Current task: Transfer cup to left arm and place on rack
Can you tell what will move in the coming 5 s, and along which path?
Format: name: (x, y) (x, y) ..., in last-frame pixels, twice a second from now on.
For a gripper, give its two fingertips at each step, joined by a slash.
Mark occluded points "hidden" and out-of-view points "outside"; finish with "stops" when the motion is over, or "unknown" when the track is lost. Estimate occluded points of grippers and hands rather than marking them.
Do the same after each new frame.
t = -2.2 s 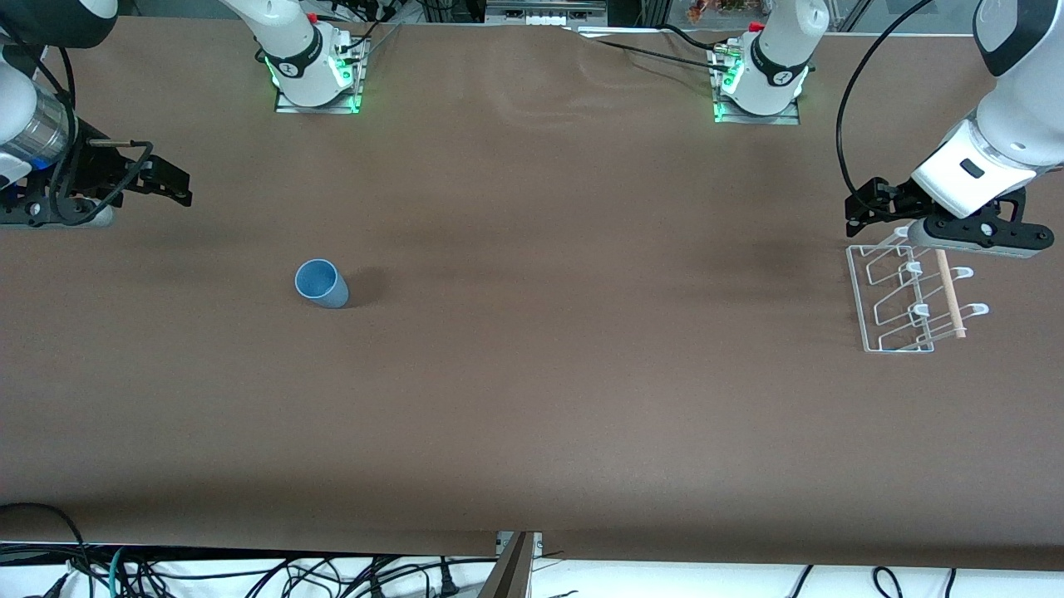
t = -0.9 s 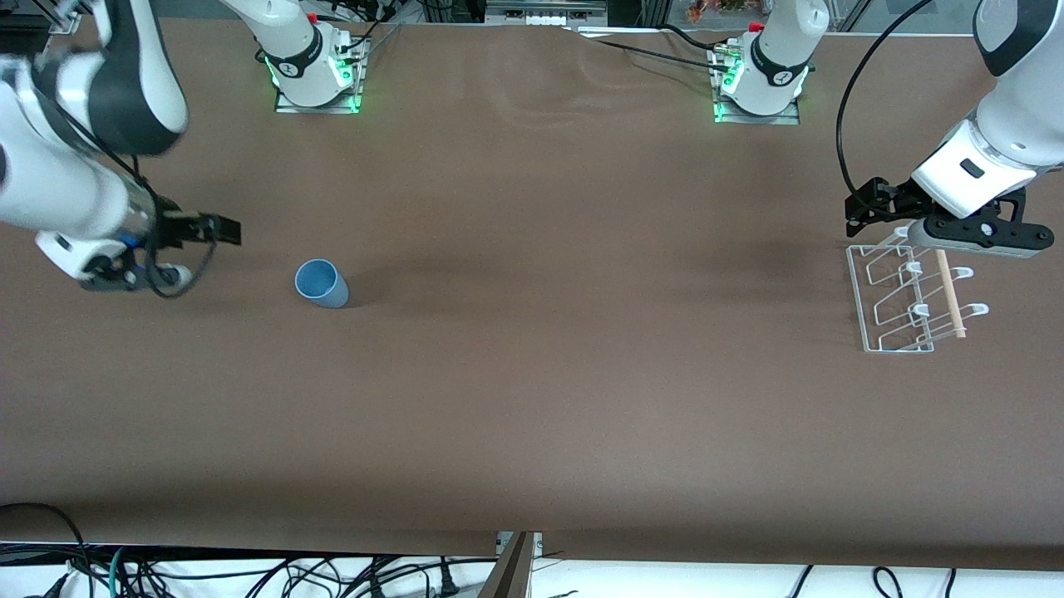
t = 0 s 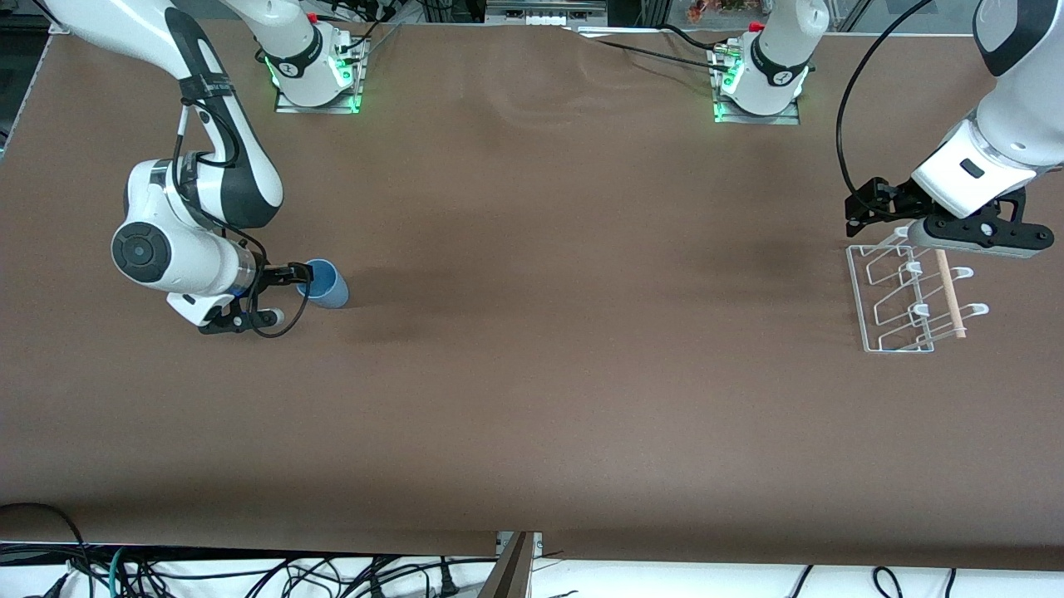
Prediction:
blue plastic cup: (322, 284) (322, 284) (328, 284) (368, 283) (462, 279) (568, 266) (602, 250) (622, 235) (625, 227) stops
robot's left gripper: (849, 231)/(914, 239) (849, 231)/(914, 239) (849, 231)/(914, 239) (849, 231)/(914, 239) (849, 231)/(914, 239) (788, 211)/(844, 225) (734, 194)/(774, 234) (719, 204)/(740, 260) (682, 206)/(693, 266) (639, 201)/(646, 262) (617, 200)/(622, 256)
robot's right gripper: (260, 284)/(305, 278) (280, 284)/(316, 279) (306, 282)/(309, 282) (341, 283)/(343, 283) (443, 272)/(445, 273) (555, 253)/(557, 254) (590, 247)/(592, 249) (604, 219)/(606, 221) stops

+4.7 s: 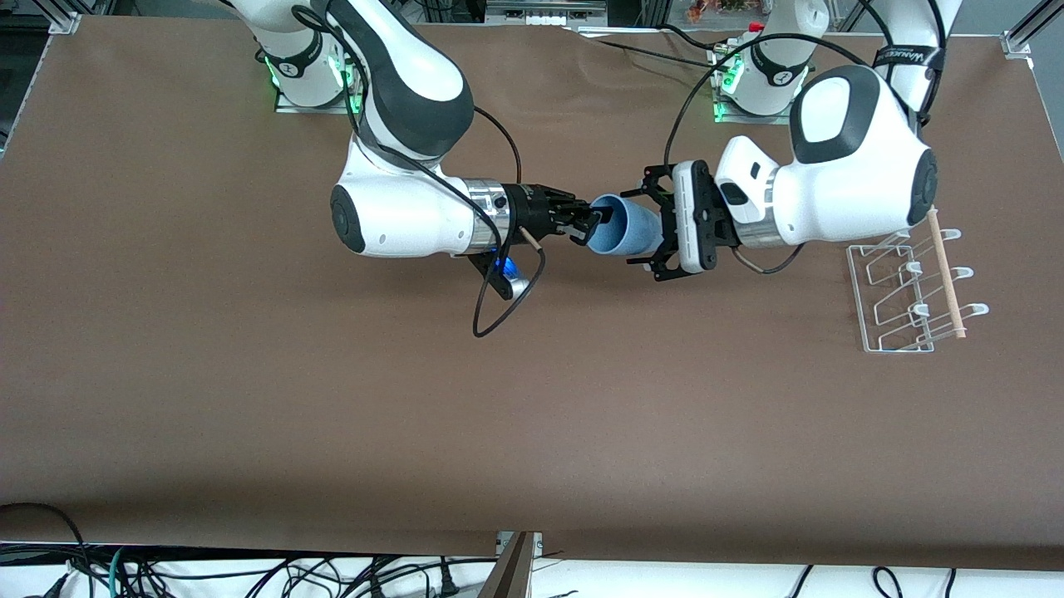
blue plastic cup: (625, 226) (625, 226) (623, 226) (640, 231) (710, 244) (833, 239) (926, 239) (938, 251) (939, 259) (938, 253) (938, 247)
robot's left gripper: (623, 198)/(629, 258) (616, 205)/(620, 254) (616, 205)/(620, 255) (636, 210)/(640, 259) (710, 223)/(717, 268) (821, 223)/(838, 265) (911, 224)/(938, 264) (922, 239)/(951, 273) (933, 247)/(958, 281) (934, 237)/(957, 267) (934, 237)/(957, 267)
robot's right gripper: (606, 212)/(608, 214) (605, 212)/(607, 214) (586, 221)/(598, 233) (441, 253)/(470, 285) (263, 296)/(296, 329) (203, 275)/(246, 300) (169, 223)/(223, 232) (151, 217)/(210, 220) (140, 217)/(199, 221) stops

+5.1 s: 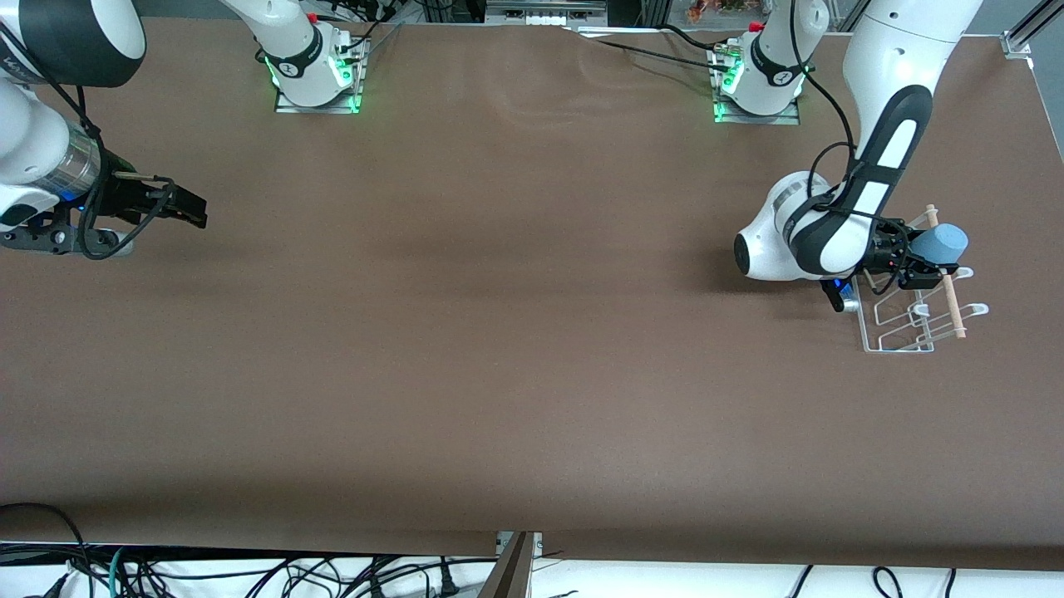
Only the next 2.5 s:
blue plastic cup: (938, 246) (889, 286) (888, 287) hidden hidden (888, 287)
robot's left gripper: (933, 237)/(956, 267) (927, 235)/(954, 271) (910, 229)/(955, 257) (865, 249)/(927, 266) (834, 252)/(898, 267) (837, 241)/(903, 254)

